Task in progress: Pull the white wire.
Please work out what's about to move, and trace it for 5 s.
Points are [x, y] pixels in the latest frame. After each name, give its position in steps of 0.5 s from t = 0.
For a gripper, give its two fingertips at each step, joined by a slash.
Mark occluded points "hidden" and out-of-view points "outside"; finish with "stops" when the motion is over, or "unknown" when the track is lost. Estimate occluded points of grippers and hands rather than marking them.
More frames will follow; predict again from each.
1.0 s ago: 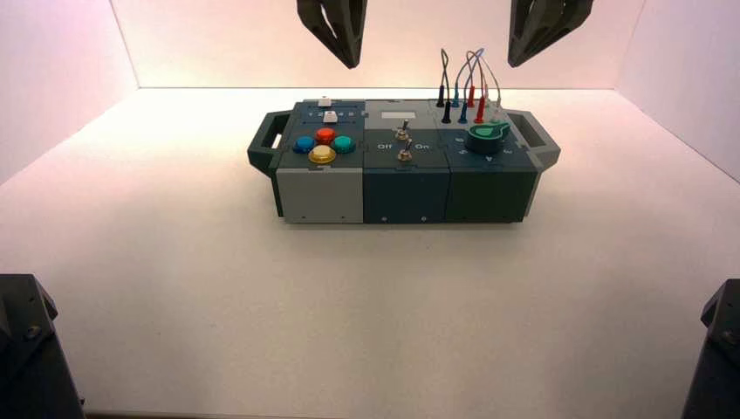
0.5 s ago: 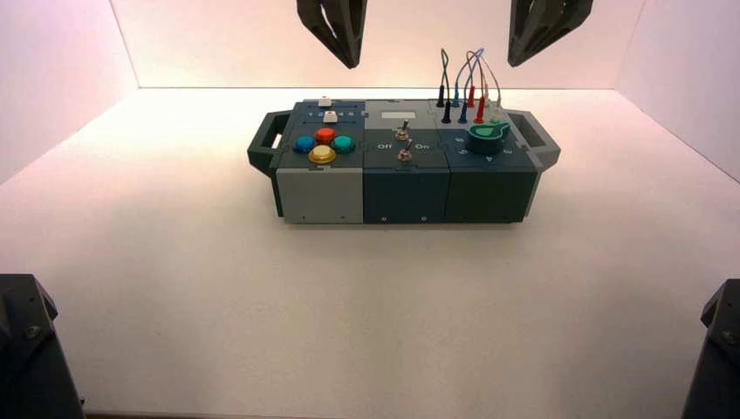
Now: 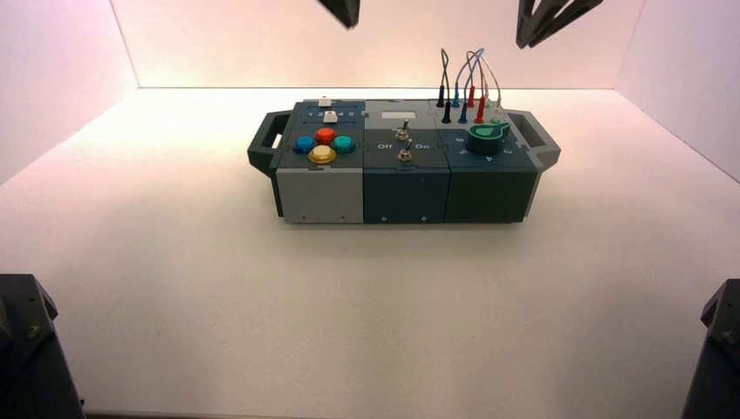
white wire: [493, 85] [493, 85] [493, 85] [493, 85] [493, 85] [493, 85] [495, 85] [500, 83] [505, 85] [510, 87] [512, 88]
robot's left gripper: [348, 22]/[348, 22] outside outside outside outside outside [315, 6]/[315, 6] [314, 8]/[314, 8] [314, 7]/[315, 7] [314, 9]/[314, 9] [312, 0]/[312, 0]
robot's right gripper: [522, 39]/[540, 39] [505, 18]/[576, 18] [507, 27]/[576, 19] [501, 80]/[562, 67] [485, 99]/[539, 85] [480, 116]/[529, 102] [490, 113]/[520, 104] [508, 106]/[514, 104] [527, 86]/[534, 84] [526, 103]/[565, 89] [518, 69]/[598, 48]

